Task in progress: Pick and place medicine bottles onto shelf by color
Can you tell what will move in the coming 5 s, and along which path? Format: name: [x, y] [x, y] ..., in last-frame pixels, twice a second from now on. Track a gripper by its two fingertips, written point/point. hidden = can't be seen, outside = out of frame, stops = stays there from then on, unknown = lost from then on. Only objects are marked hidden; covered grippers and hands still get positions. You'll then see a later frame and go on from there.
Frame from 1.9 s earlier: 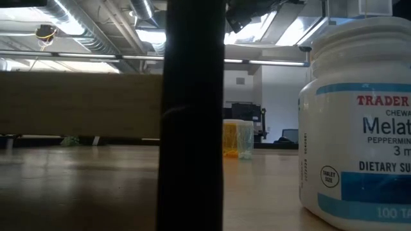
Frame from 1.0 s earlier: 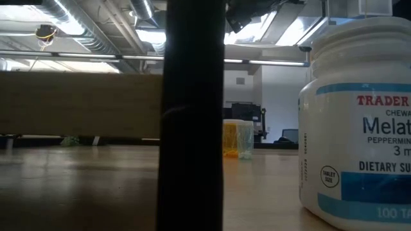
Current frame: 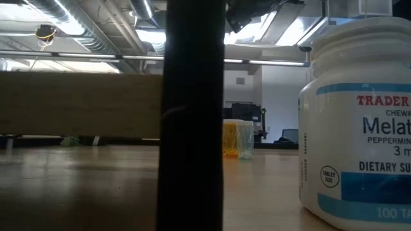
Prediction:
robot's left gripper: outside outside outside [82, 7]/outside [122, 3]/outside [118, 17]/[124, 12] [105, 30]/[110, 24] [105, 25]/[110, 20] stops
robot's right gripper: [237, 5]/[228, 15] [237, 5]/[228, 15] [237, 5]/[228, 15] [237, 5]/[228, 15] [237, 5]/[228, 15] [237, 5]/[228, 15] [233, 1]/[225, 13] [230, 1]/[226, 16] [241, 38]/[245, 49] [244, 42]/[250, 54] [242, 70]/[249, 80]

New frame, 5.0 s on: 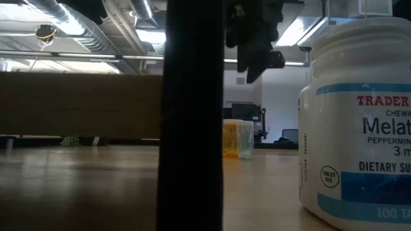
robot's right gripper: [242, 73]/[250, 82] [244, 93]/[252, 102] [242, 104]/[250, 110] [239, 108]/[247, 114] [242, 112]/[251, 118] [240, 112]/[249, 117] [238, 112]/[246, 118] [238, 112]/[246, 118] [238, 124]/[246, 130] [238, 125]/[247, 131] [242, 126]/[247, 130]

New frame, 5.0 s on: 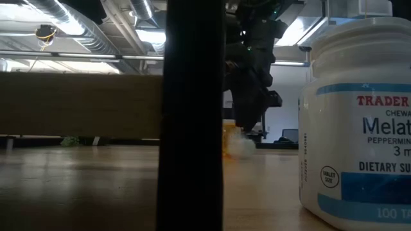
pale green translucent pill bottle: [241, 146] [247, 150] [247, 150] [247, 150] [247, 150] [247, 150] [242, 151] [240, 144] [239, 134] [238, 129] hidden
robot's right gripper: [241, 125]/[247, 130] [249, 120]/[252, 124] [266, 114]/[264, 118] [266, 118]/[258, 123] [264, 138]/[254, 139] [257, 139]/[248, 140] [259, 151]/[249, 152] [248, 151]/[243, 151] [256, 149]/[251, 150] [252, 112]/[248, 115] [221, 82]/[220, 82]

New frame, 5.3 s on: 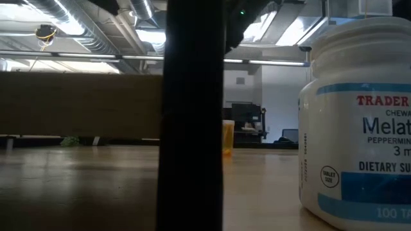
pale green translucent pill bottle: hidden [168, 24] [167, 24] [166, 23] [166, 23] [166, 23] [166, 24] [159, 31] [154, 9] [141, 1] hidden
robot's left gripper: [121, 17]/[122, 13] [142, 16]/[143, 11] [160, 19]/[161, 17] [162, 21]/[164, 18] [164, 21]/[164, 20] [164, 21]/[164, 20] [163, 22]/[163, 20] [155, 23]/[155, 21] [151, 6]/[150, 1] outside outside
robot's right gripper: [200, 67]/[201, 67] [179, 42]/[180, 42] [174, 35]/[176, 35] [174, 35]/[176, 35] [174, 35]/[176, 36] [174, 35]/[176, 35] [174, 35]/[177, 36] [189, 23]/[191, 26] [219, 15]/[219, 19] [232, 11]/[228, 18] [237, 0]/[231, 10]

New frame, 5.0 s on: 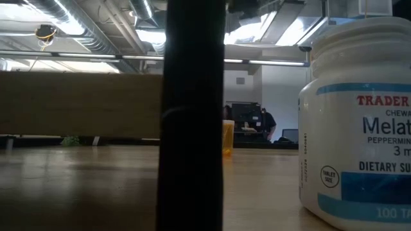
pale green translucent pill bottle: hidden hidden [17, 7] [20, 28] [18, 32] [19, 31] [25, 31] [30, 31] [11, 31] [4, 31] [1, 31]
robot's left gripper: outside outside outside [50, 33]/[25, 14] [48, 31]/[21, 11] [53, 35]/[24, 15] [58, 37]/[27, 16] [67, 37]/[35, 10] [43, 28]/outside [36, 38]/outside [35, 32]/outside
robot's right gripper: [237, 0]/[231, 10] outside outside outside outside outside outside outside stops

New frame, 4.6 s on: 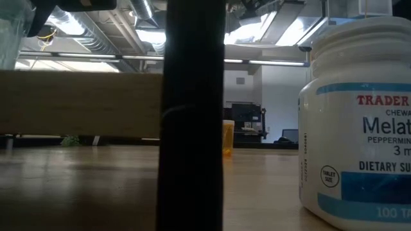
robot's left gripper: [37, 38]/outside [35, 32]/outside [43, 36]/outside [38, 33]/outside [35, 8]/outside outside outside outside outside outside outside
robot's right gripper: outside outside outside outside outside outside outside outside/[255, 2] [256, 9]/[250, 22] [241, 21]/[236, 32] [235, 56]/[228, 62]

